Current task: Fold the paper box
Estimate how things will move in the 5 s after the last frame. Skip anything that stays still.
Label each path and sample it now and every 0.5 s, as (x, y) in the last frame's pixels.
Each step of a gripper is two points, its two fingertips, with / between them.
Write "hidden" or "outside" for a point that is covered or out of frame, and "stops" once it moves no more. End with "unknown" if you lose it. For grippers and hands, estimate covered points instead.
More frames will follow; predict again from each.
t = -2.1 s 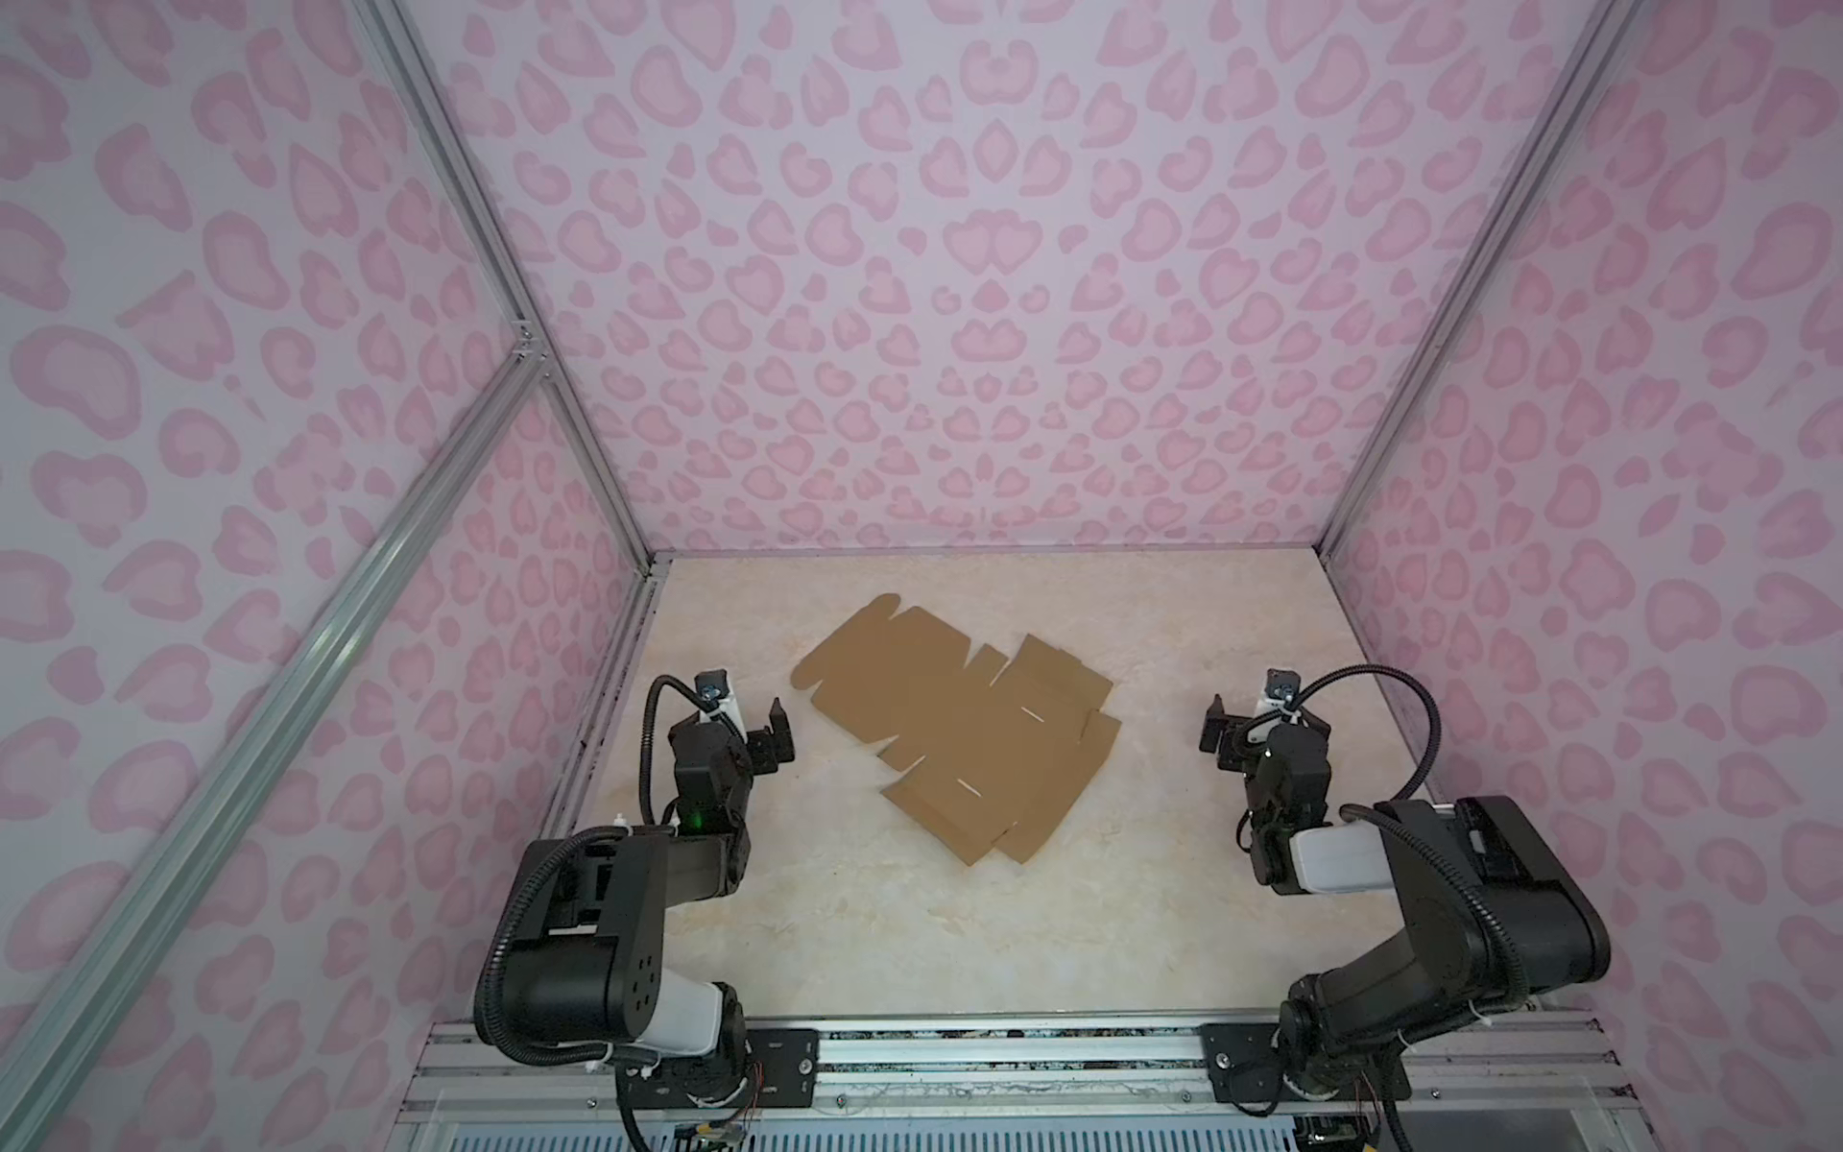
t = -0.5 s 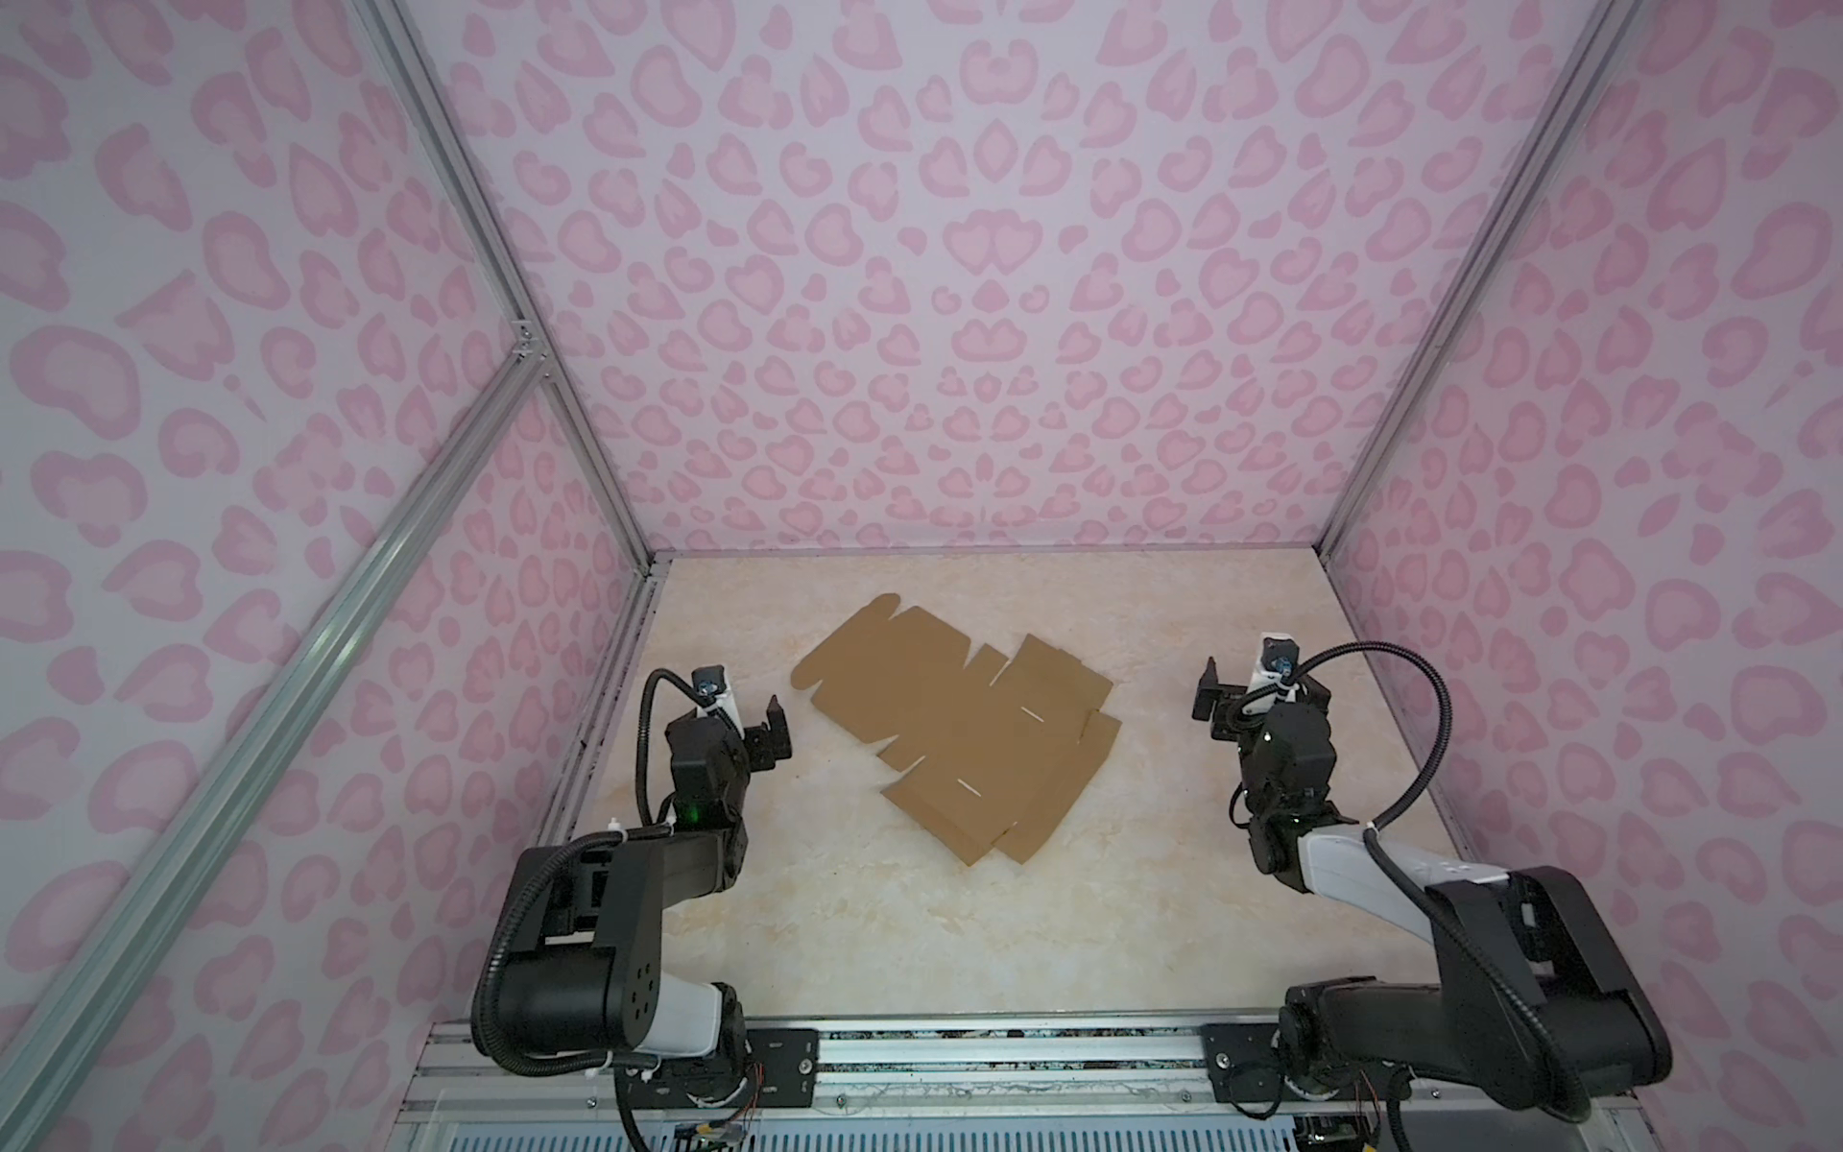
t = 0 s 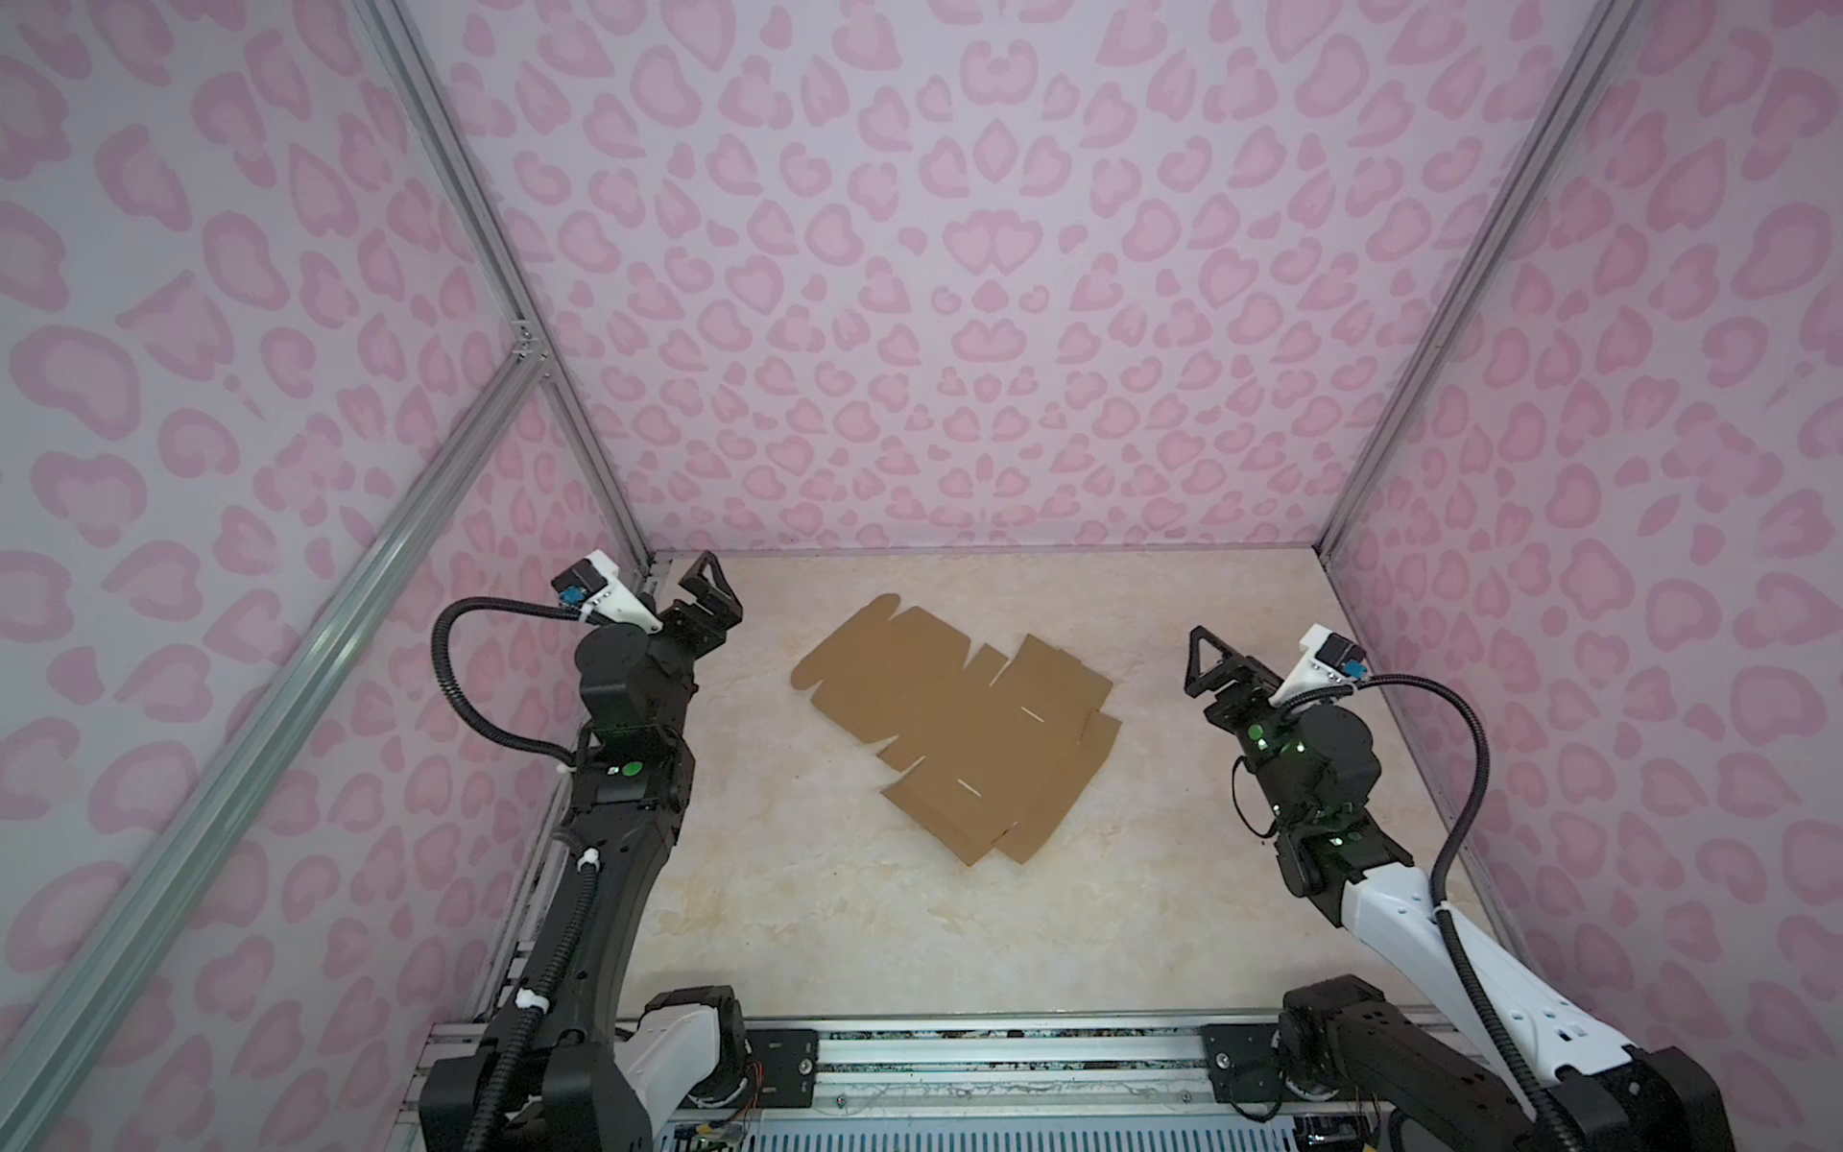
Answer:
brown cardboard box blank: (965, 726) (965, 726) (965, 726) (965, 726) (964, 726) (960, 725) (950, 725) (940, 731) (954, 732) (974, 770) (979, 806)
robot's left gripper: (652, 595)/(711, 557) (701, 684)/(745, 634) (708, 725)/(762, 680) (707, 727)/(763, 683) (709, 726)/(764, 683) (708, 725)/(765, 683) (710, 725)/(766, 682) (712, 723)/(769, 681) (735, 643)/(793, 613) (793, 569)/(866, 588) (892, 609)/(935, 667)
robot's right gripper: (1192, 632)/(1238, 660) (1110, 742)/(1151, 764) (1078, 772)/(1109, 791) (1080, 764)/(1100, 777) (1085, 761)/(1099, 771) (1083, 754)/(1093, 761) (1078, 750)/(1083, 753) (1074, 740)/(1074, 740) (1090, 687)/(1091, 687) (1090, 698)/(1090, 697) (1085, 714)/(1085, 714)

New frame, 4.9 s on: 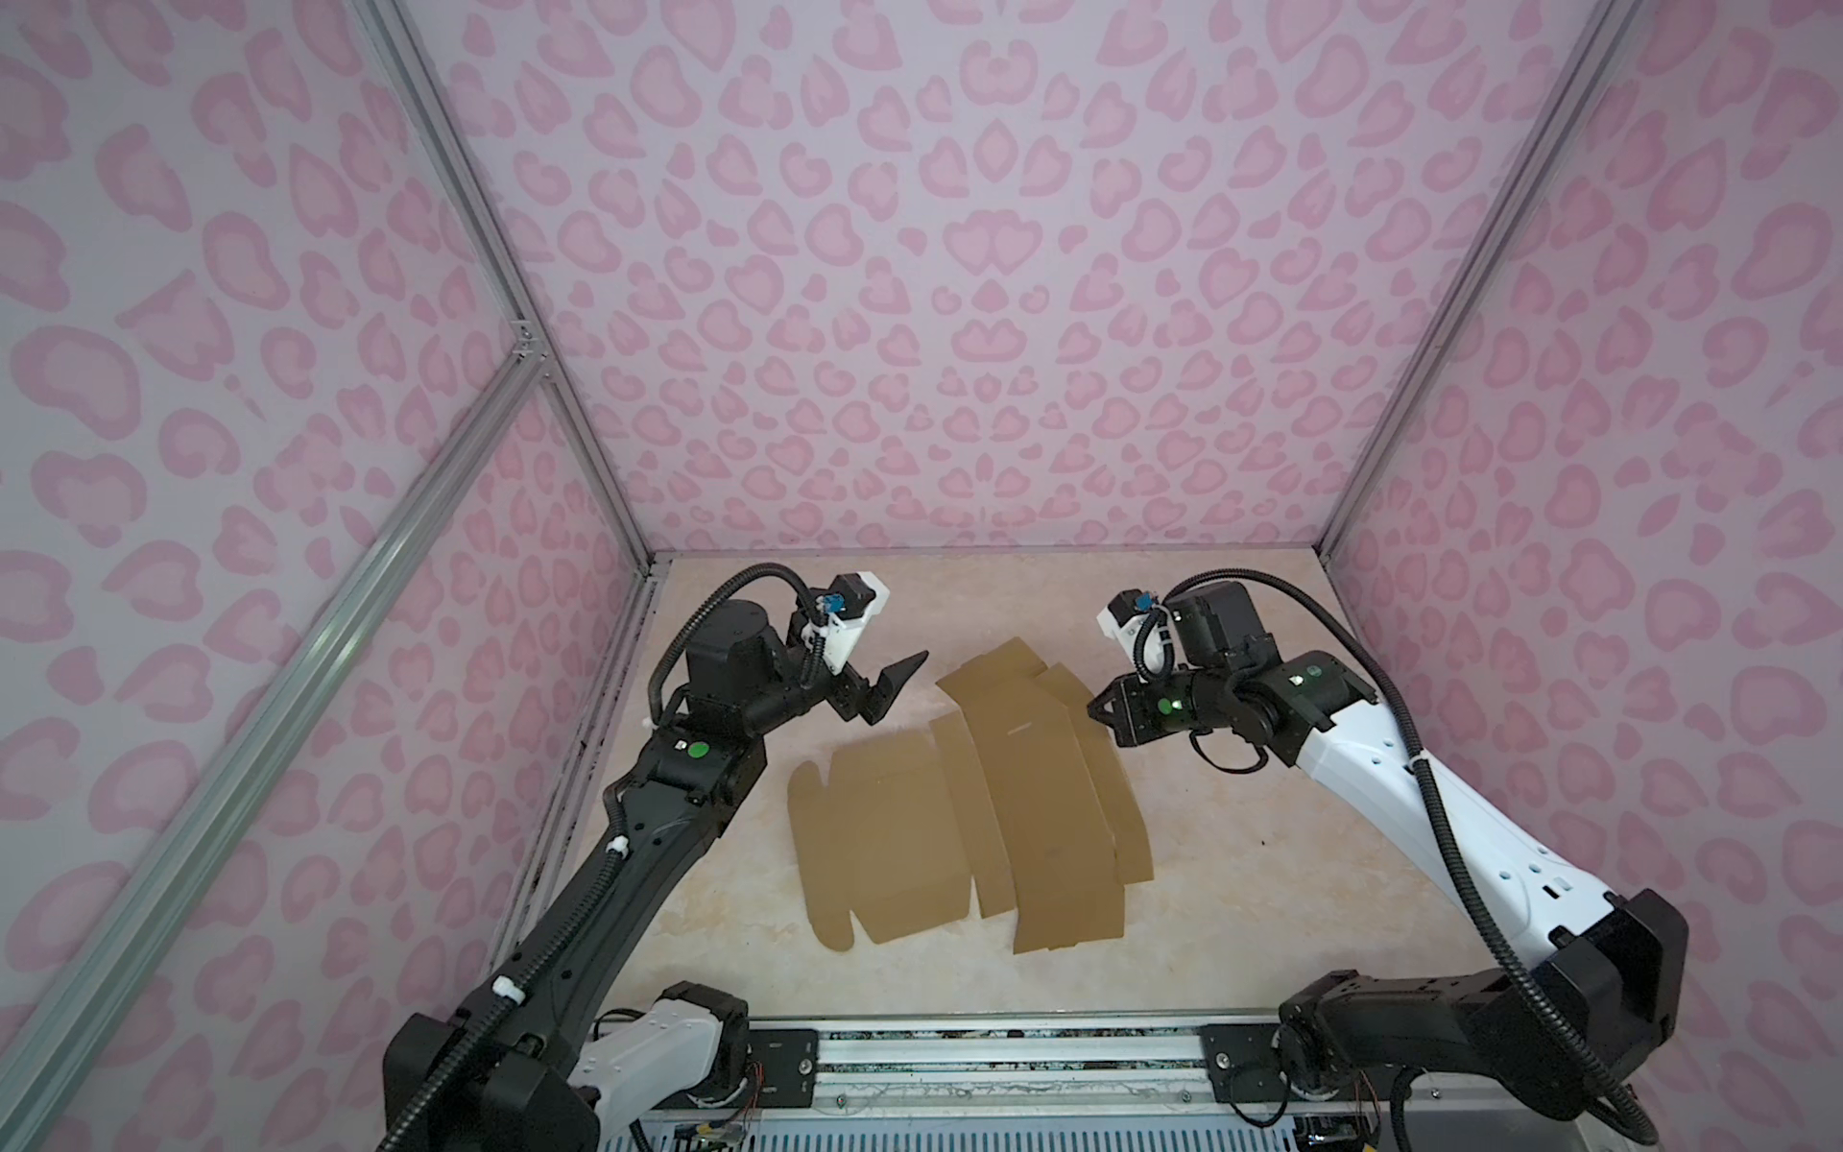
brown cardboard box blank: (976, 806) (988, 804) (988, 792) (978, 857) (979, 877) (981, 885) (984, 894) stops
robot's left gripper: (875, 599)/(926, 656) (916, 626)/(953, 682) (896, 630)/(948, 671) (813, 710)/(869, 693) (793, 762)/(832, 725) (838, 815)/(851, 766) (880, 815)/(887, 776) (892, 807)/(897, 782) stops
robot's right gripper: (1088, 711)/(1088, 711) (1093, 713)/(1093, 712) (1066, 669)/(1066, 669) (994, 692)/(994, 692) (956, 749)/(956, 748) (952, 757)/(952, 756) (949, 767)/(949, 767) (948, 779)/(949, 778) stops

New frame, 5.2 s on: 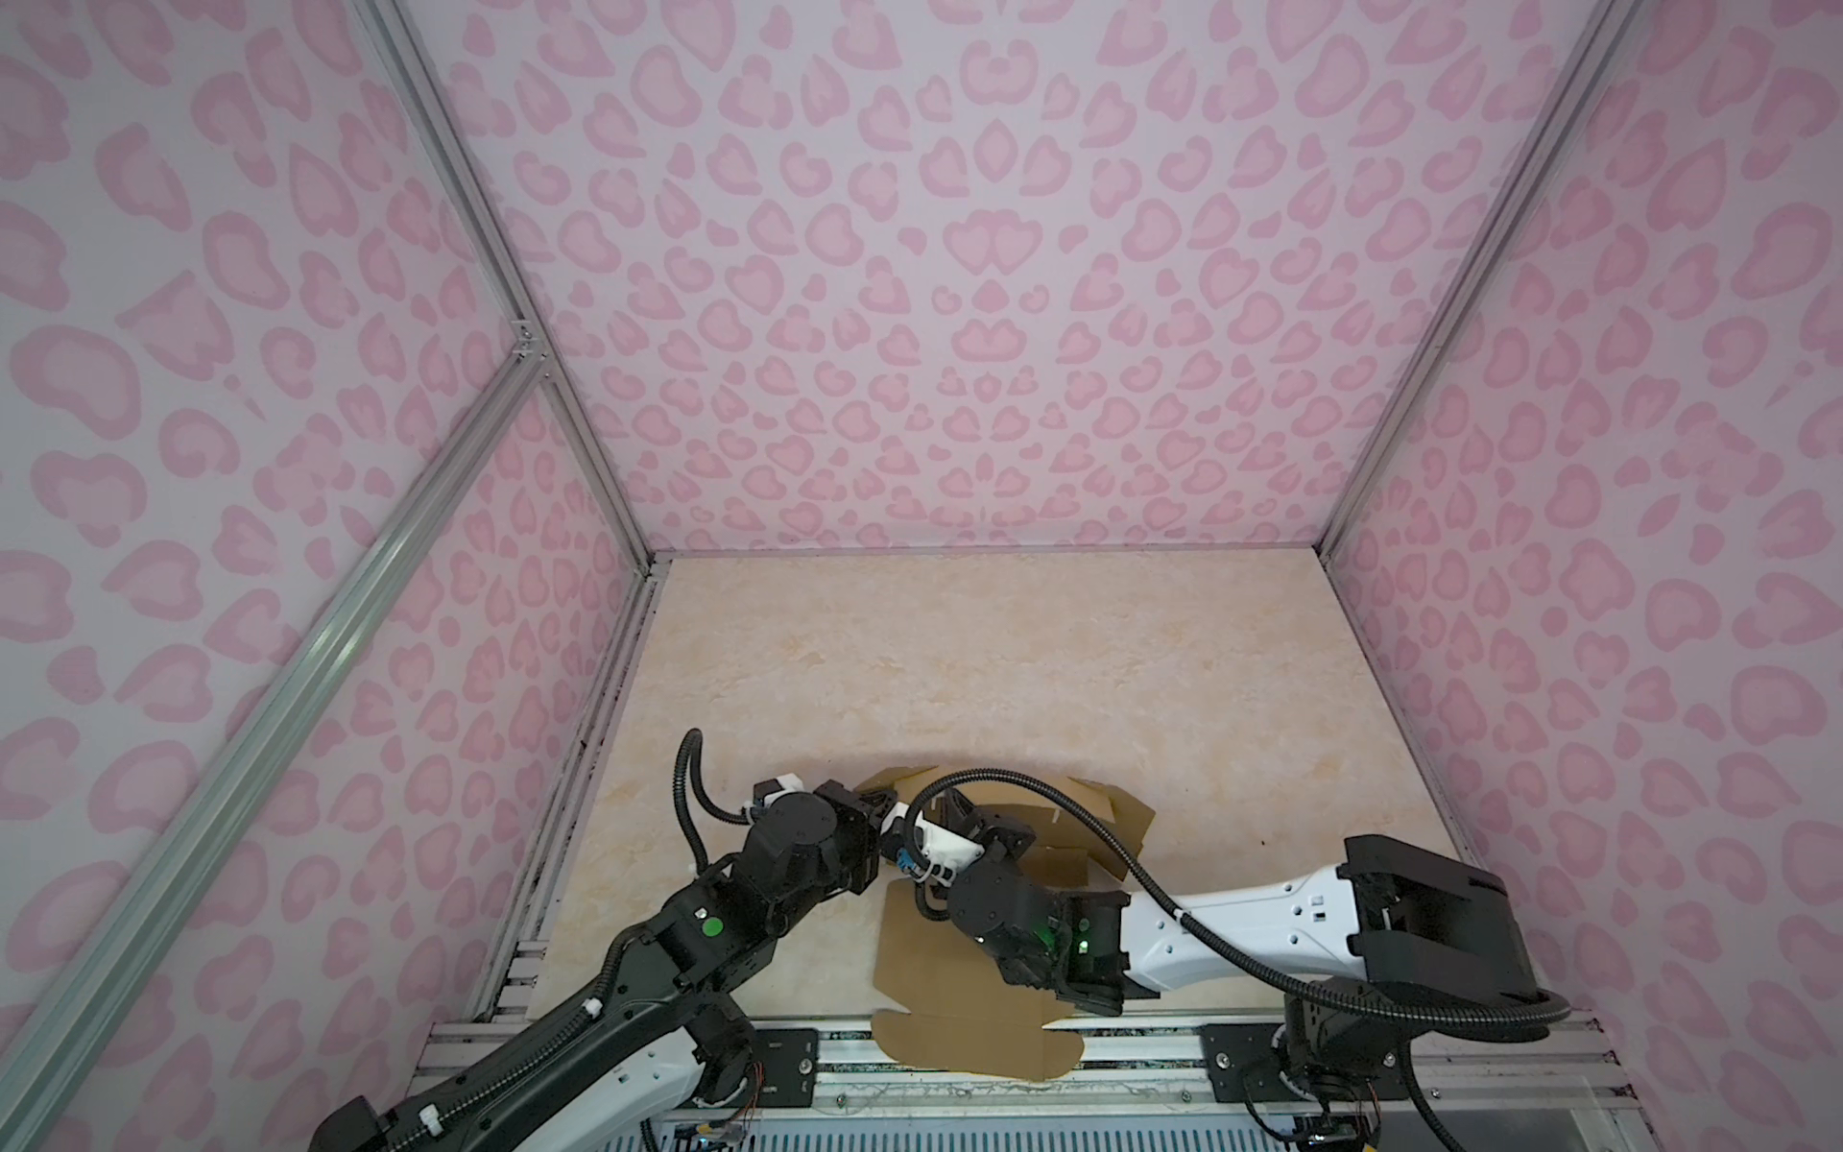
brown cardboard box blank: (991, 904) (999, 904) (1002, 904) (1002, 904) (1002, 904) (1002, 904) (1002, 904) (1017, 898) (1041, 876) (1074, 832) (1086, 839)
robot's left gripper: (892, 793)/(892, 792) (886, 797)/(886, 796) (884, 798)/(884, 796) (883, 795)/(883, 793) (882, 794)/(882, 793) (882, 795)/(882, 794) (881, 794)/(882, 793) (879, 797)/(881, 791) (848, 803)/(871, 776) (816, 775)/(865, 764) (843, 750)/(903, 753)
robot's right gripper: (947, 796)/(951, 791) (943, 827)/(981, 787) (1037, 750)/(1080, 753) (1043, 792)/(1067, 816) (1019, 781)/(1034, 805) (1001, 769)/(1010, 784) (1006, 775)/(1010, 781) (1009, 780)/(1009, 780) (1061, 746)/(1061, 746) (1087, 745)/(1087, 745) (1111, 739)/(1111, 739)

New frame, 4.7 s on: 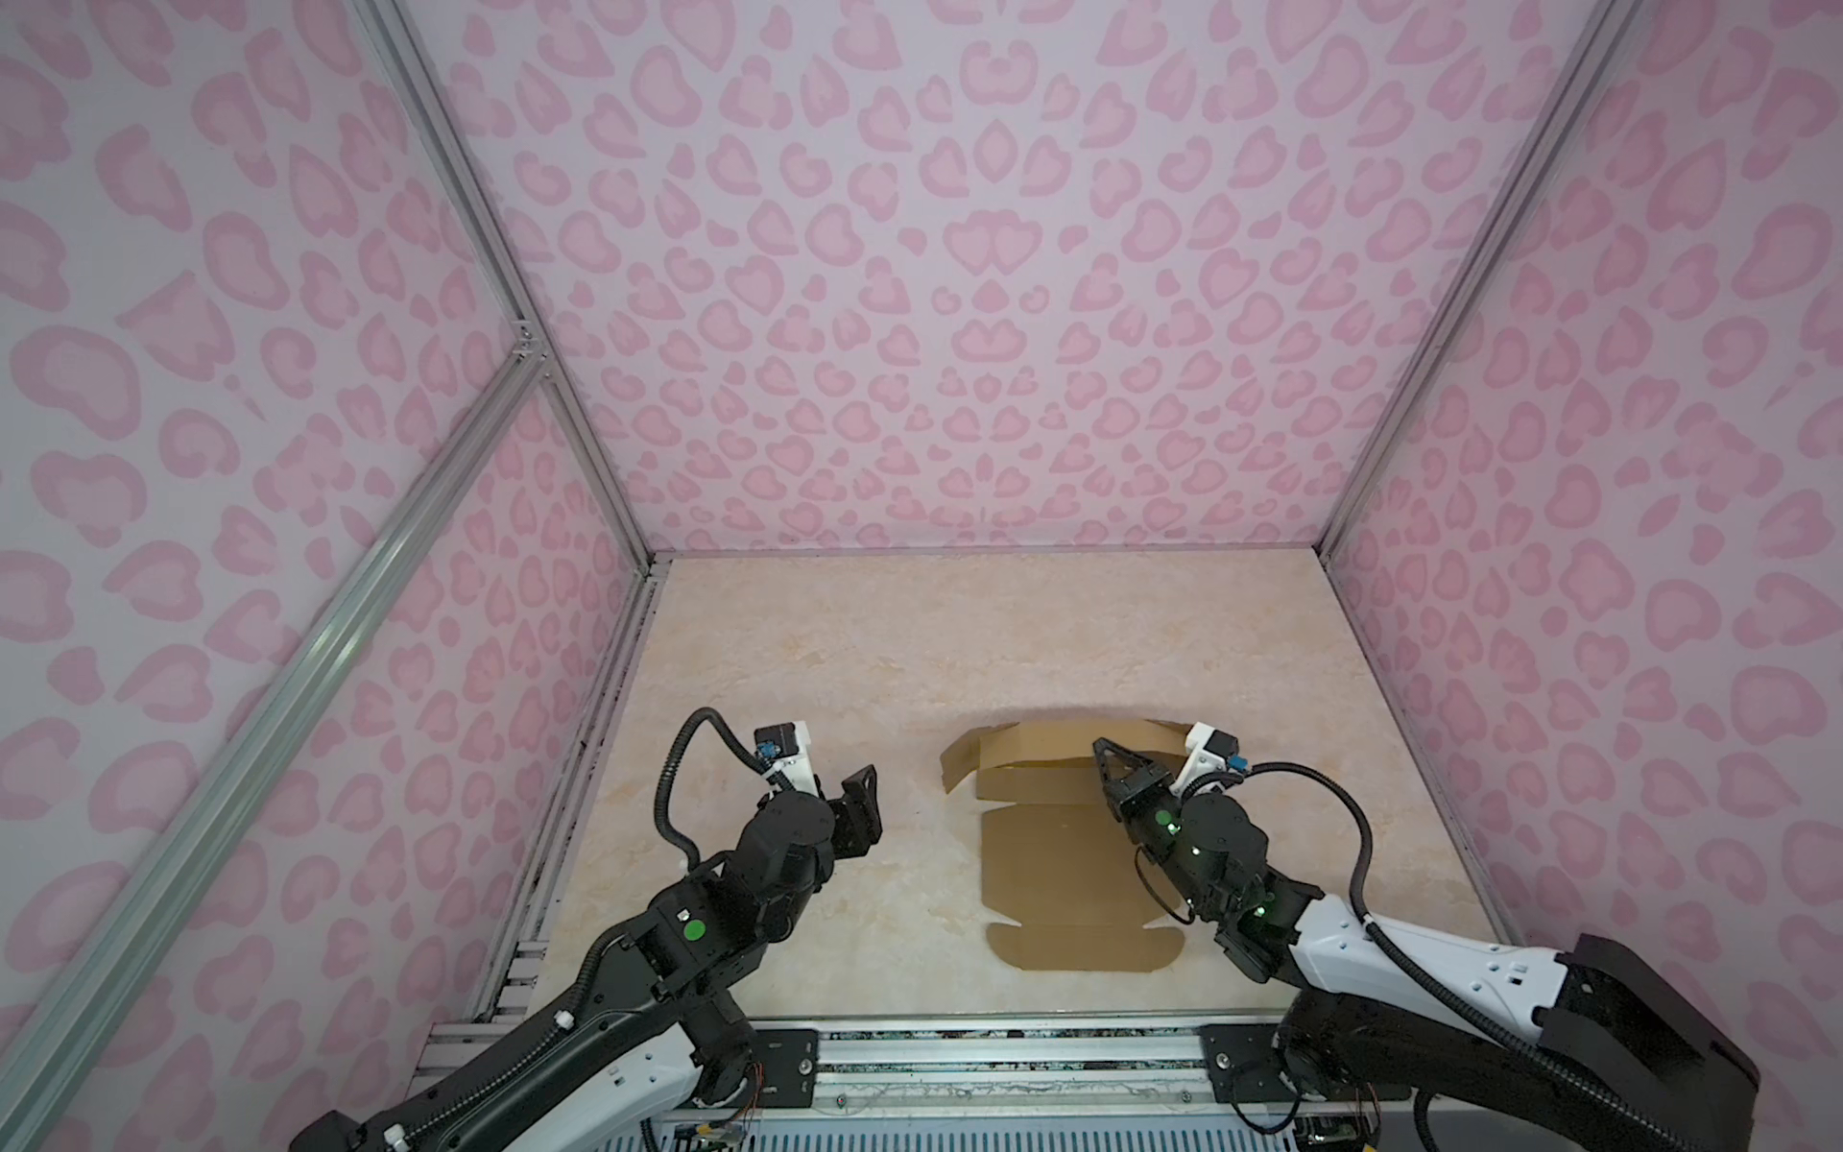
brown cardboard box blank: (1077, 835) (1091, 841) (1094, 841) (1097, 841) (1100, 841) (1104, 842) (1108, 844) (1109, 846) (1113, 849) (1120, 852) (1127, 855)
robot's left gripper: (821, 778)/(874, 770) (823, 716)/(889, 715) (848, 675)/(903, 696) (928, 722)/(962, 763) (944, 715)/(974, 758) (948, 698)/(980, 742) (962, 706)/(992, 752) (965, 690)/(998, 734) (961, 696)/(995, 740) (975, 720)/(1004, 762) (974, 747)/(1001, 789)

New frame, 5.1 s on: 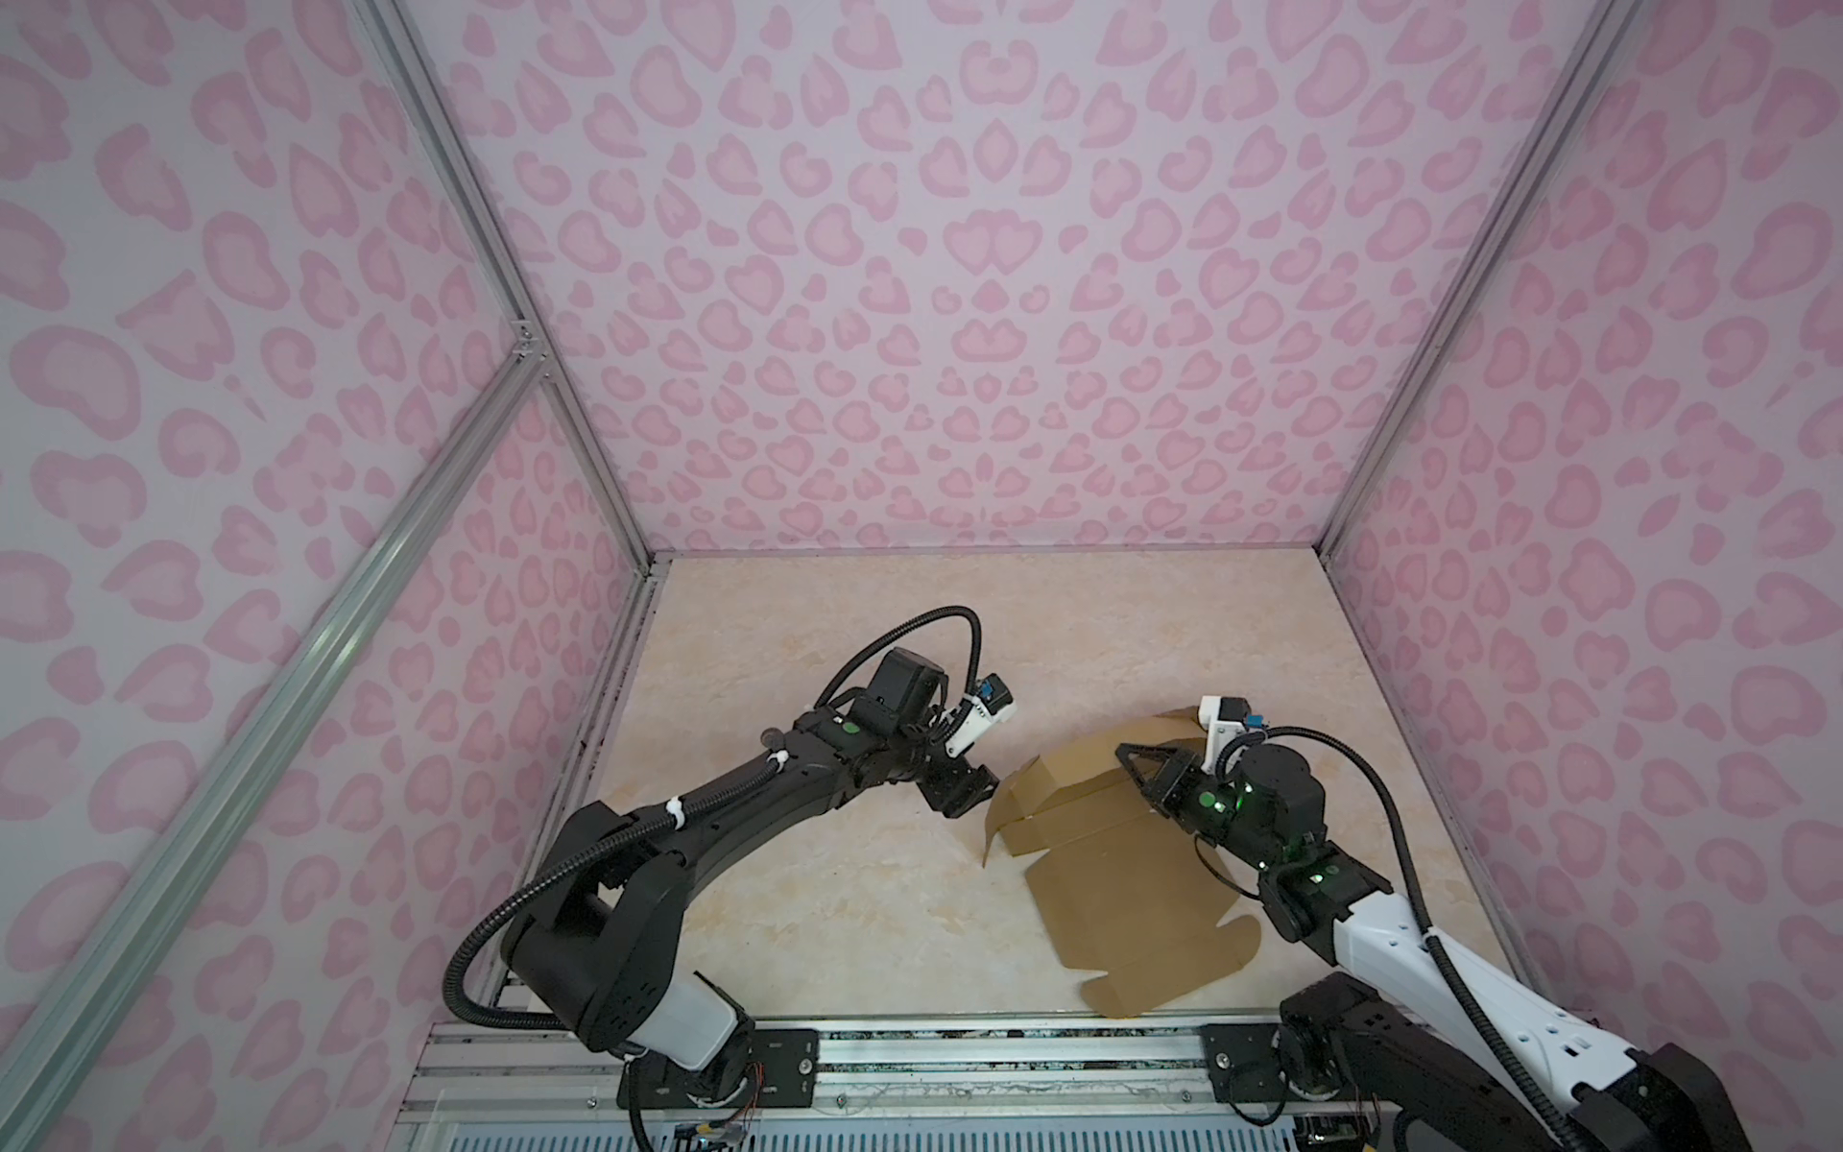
brown cardboard box blank: (1129, 855) (1151, 858) (1163, 858) (1166, 858) (1166, 858) (1170, 863) (1173, 868) stops
robot's left gripper: (974, 750)/(1002, 792) (985, 776)/(1011, 817) (1000, 793)/(1025, 831) (1020, 803)/(1042, 839) (1035, 813)/(1056, 848) (1040, 834)/(1059, 868) (1052, 817)/(1074, 849) (1072, 824)/(1093, 856) (1070, 806)/(1094, 835) stops
robot's right gripper: (1121, 749)/(1121, 749) (1123, 749)/(1123, 749) (1129, 750)/(1129, 751) (1131, 753)/(1131, 753) (1133, 754)/(1133, 754) (1146, 758)/(1146, 758) (1150, 759)/(1150, 759) (1157, 762)/(1157, 762) (1164, 767)/(1164, 768) stops

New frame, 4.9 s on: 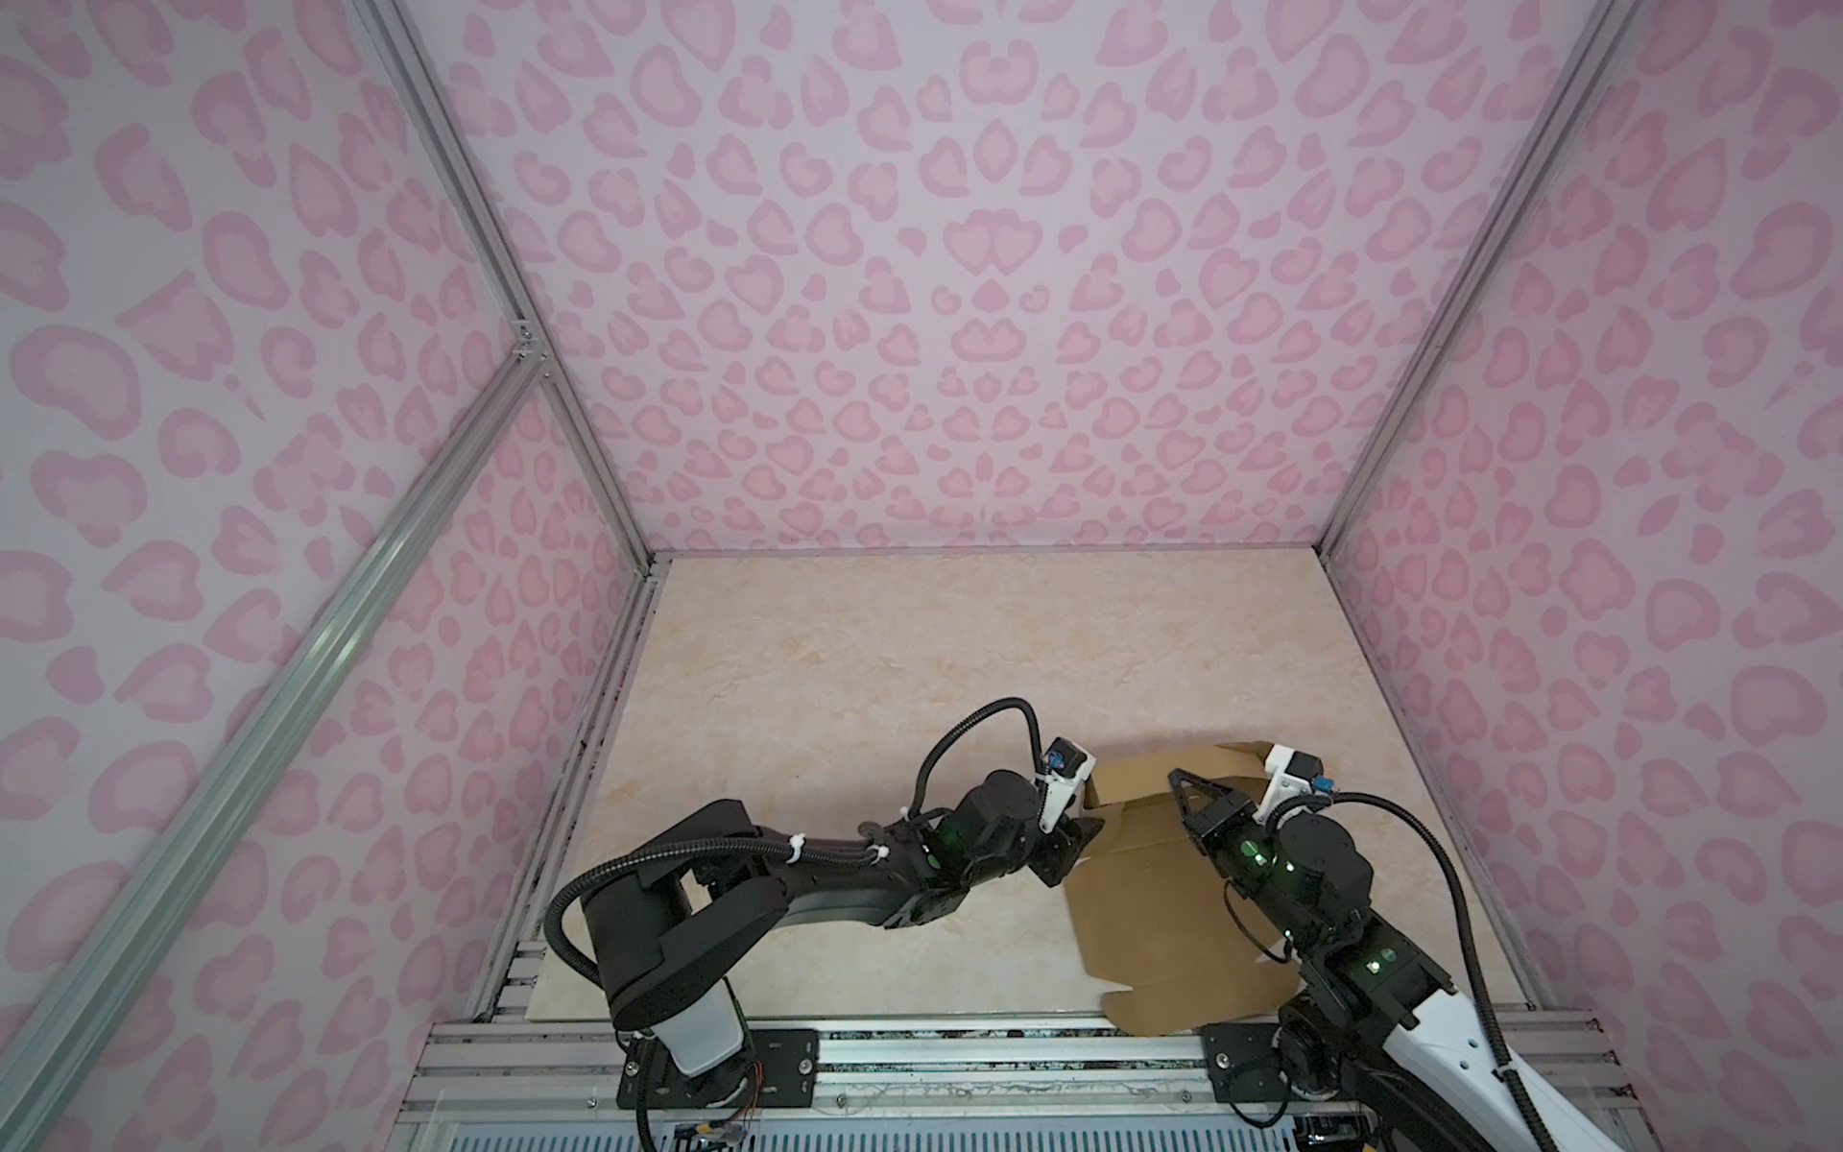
brown cardboard box blank: (1178, 881) (1175, 884) (1165, 884) (1152, 882) (1135, 851) (1129, 835) stops
robot's left gripper: (1076, 801)/(1101, 824) (1082, 795)/(1109, 817) (1076, 790)/(1104, 809) (1070, 783)/(1097, 797) (1055, 767)/(1081, 777) (1020, 745)/(1047, 755) (994, 703)/(1035, 714) (1014, 725)/(1052, 735) (1032, 722)/(1068, 732) stops
robot's right gripper: (1171, 776)/(1172, 776) (1172, 780)/(1173, 781) (1174, 787)/(1174, 787) (1174, 787)/(1174, 788) (1169, 783)/(1176, 798) (1179, 737)/(1197, 758) (1157, 660)/(1190, 700) (1150, 662)/(1188, 707) (1154, 678)/(1186, 719) (1155, 654)/(1181, 693) (1156, 667)/(1178, 705)

